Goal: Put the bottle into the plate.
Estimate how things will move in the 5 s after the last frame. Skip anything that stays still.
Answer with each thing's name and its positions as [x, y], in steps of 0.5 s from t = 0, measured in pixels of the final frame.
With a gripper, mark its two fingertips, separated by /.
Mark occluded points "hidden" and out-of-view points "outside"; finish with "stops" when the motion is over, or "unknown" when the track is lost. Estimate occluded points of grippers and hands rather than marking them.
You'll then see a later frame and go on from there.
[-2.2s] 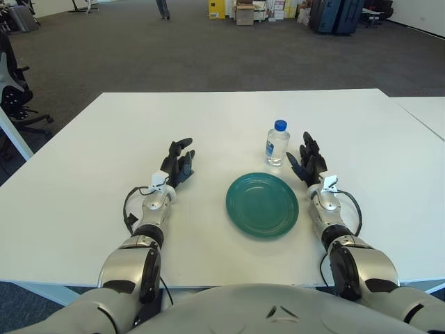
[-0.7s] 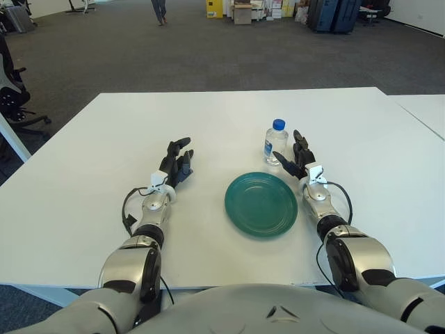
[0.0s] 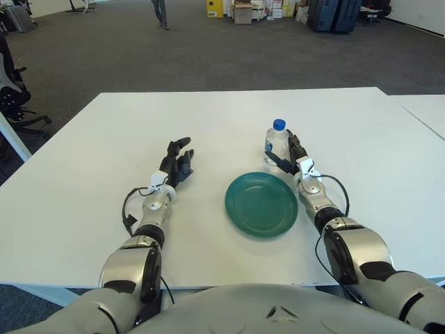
clear water bottle with blue cap: [277, 143] [275, 143] [271, 143] [266, 144] [265, 145] [263, 145] [265, 144] [267, 143] [273, 137] [280, 128] [274, 141]
right gripper: [266, 152]/[287, 129] [264, 152]/[284, 129] [259, 154]/[280, 130] [254, 156]/[275, 134] [253, 154]/[274, 134] [252, 152]/[273, 134] [254, 151]/[276, 134] [256, 150]/[279, 133] [261, 144]/[285, 127] [267, 137]/[293, 117] [263, 152]/[282, 127]

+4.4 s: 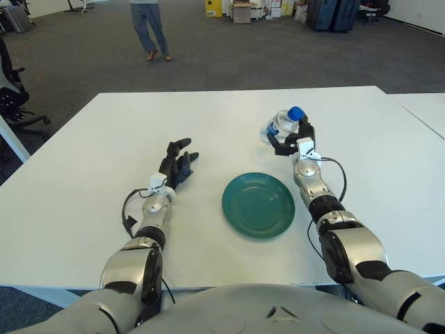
clear water bottle with blue cap: [281, 126] [275, 138] [269, 151] [264, 163] [265, 167] [265, 170] [261, 173] [259, 174] stops
right gripper: [268, 134]/[295, 115] [264, 149]/[284, 125] [260, 164]/[273, 134] [257, 177]/[264, 144] [259, 183]/[264, 148] [259, 186]/[263, 151] [258, 188]/[264, 149] [257, 186]/[263, 143] [257, 183]/[260, 138] [257, 180]/[257, 132] [270, 154]/[276, 115]

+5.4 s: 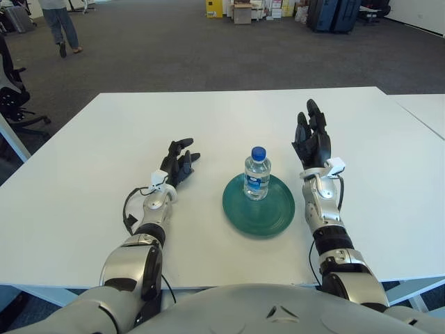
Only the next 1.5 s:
right gripper: [301, 113]/[310, 99] [294, 131]/[302, 120] [287, 140]/[295, 128] [286, 143]/[293, 131]

